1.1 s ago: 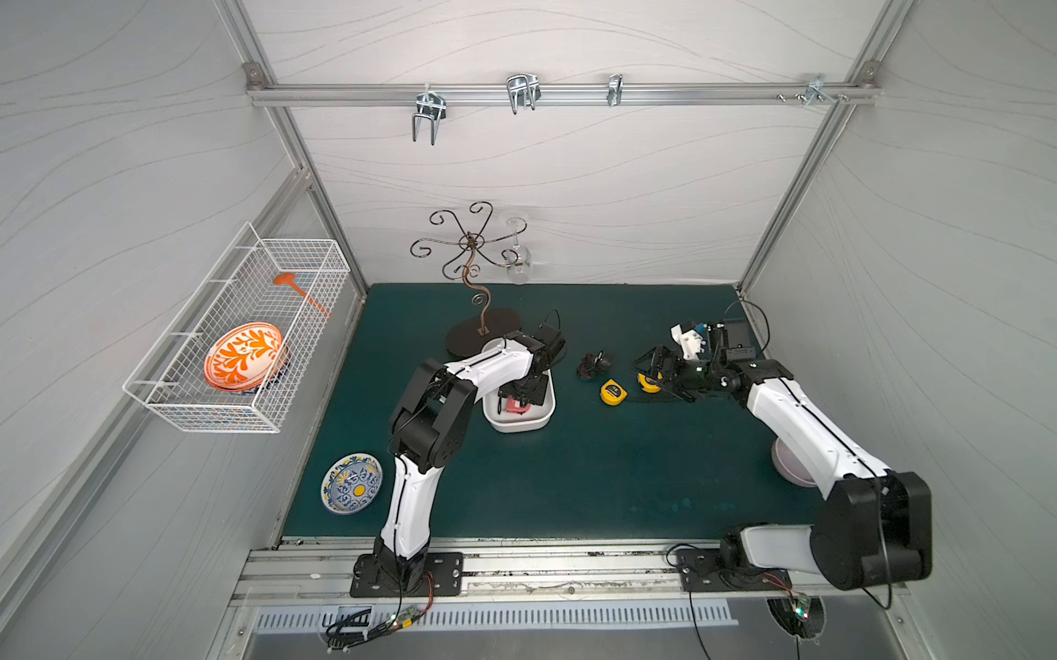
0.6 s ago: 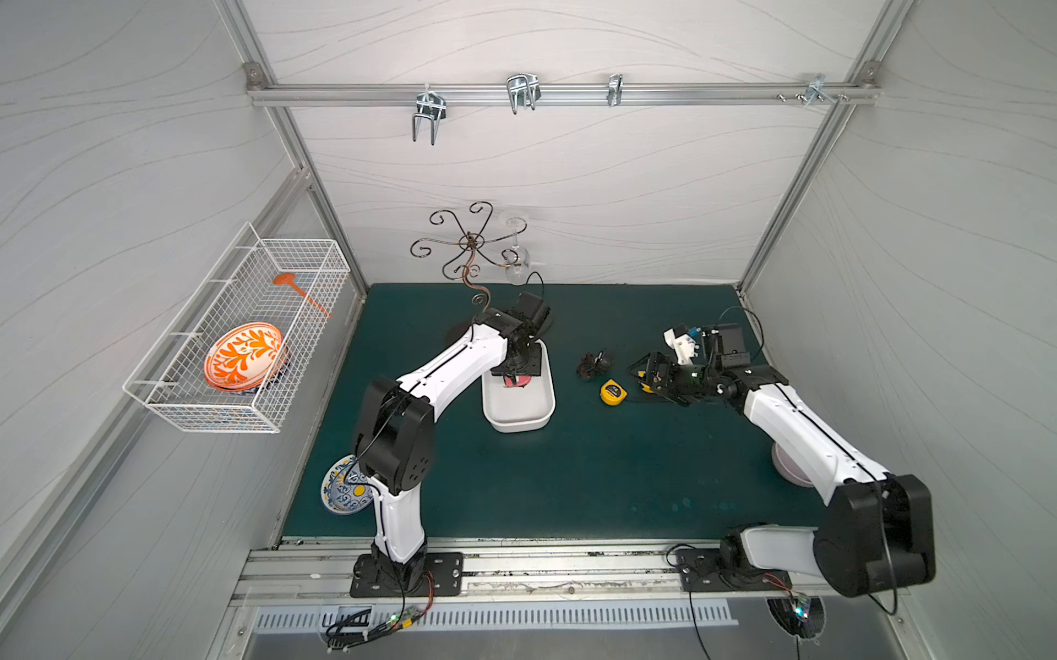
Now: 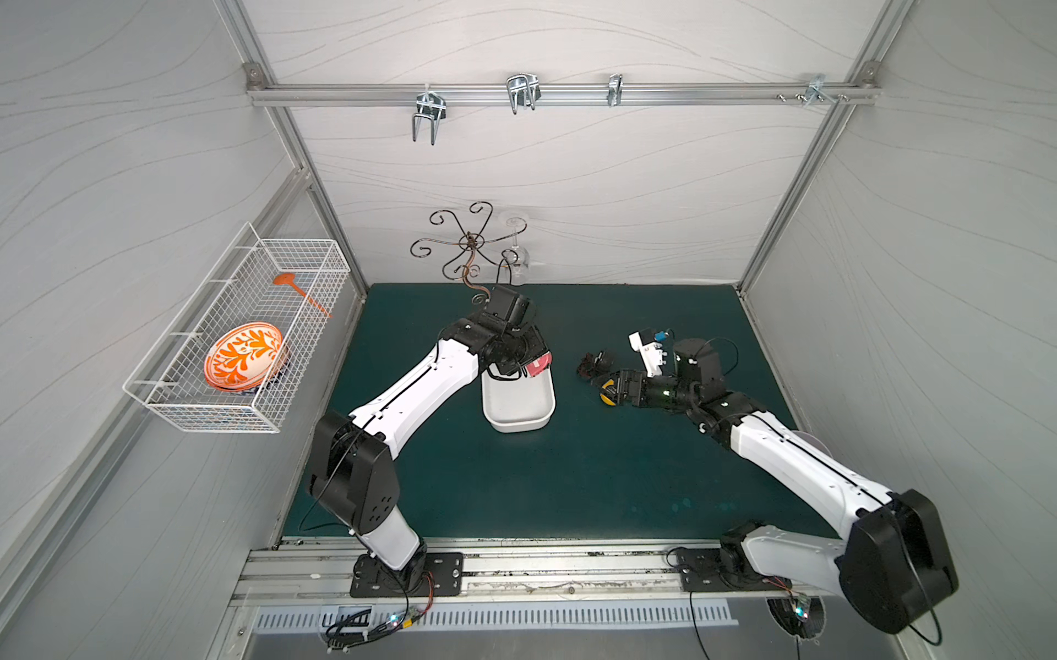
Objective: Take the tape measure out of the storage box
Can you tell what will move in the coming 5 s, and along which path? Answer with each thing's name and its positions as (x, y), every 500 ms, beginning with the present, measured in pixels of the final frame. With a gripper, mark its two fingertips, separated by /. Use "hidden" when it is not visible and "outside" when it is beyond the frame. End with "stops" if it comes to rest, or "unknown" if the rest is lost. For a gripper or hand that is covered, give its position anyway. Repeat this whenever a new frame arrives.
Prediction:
pink tape measure: (537, 361) (559, 360) (575, 360) (584, 365) (620, 389) (644, 415) (646, 429) stops
left gripper: (532, 371)/(543, 353) (553, 370)/(564, 350) (567, 370)/(580, 347) (563, 367)/(577, 342) (546, 367)/(556, 342) (534, 371)/(534, 347) (531, 374)/(527, 349) (517, 379)/(512, 353) (490, 394)/(486, 366) (464, 404)/(462, 378) (459, 404)/(458, 380)
right gripper: (604, 401)/(601, 383) (590, 388)/(589, 369) (579, 377)/(579, 357) (584, 378)/(583, 360) (621, 398)/(617, 384) (644, 423)/(639, 410) (647, 435)/(641, 420) (653, 430)/(646, 414) (657, 408)/(654, 387) (666, 401)/(667, 377) (672, 402)/(673, 378)

